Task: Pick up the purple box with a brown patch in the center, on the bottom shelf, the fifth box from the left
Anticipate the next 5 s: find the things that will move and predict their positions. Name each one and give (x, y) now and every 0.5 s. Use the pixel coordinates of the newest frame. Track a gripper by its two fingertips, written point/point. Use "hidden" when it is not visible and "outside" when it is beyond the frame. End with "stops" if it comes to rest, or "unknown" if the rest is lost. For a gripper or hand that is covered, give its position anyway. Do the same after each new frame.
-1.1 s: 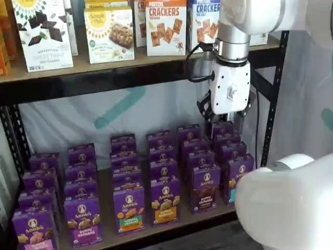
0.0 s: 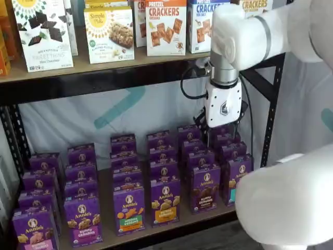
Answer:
white robot gripper with black fingers: (208, 147)/(234, 140) (204, 156)/(230, 148) (201, 162)/(227, 155) (200, 168)/(225, 161) (199, 173)/(223, 167) (198, 178)/(221, 171) (196, 178)/(218, 173) (194, 178)/(215, 174) (193, 176)/(214, 172) stops

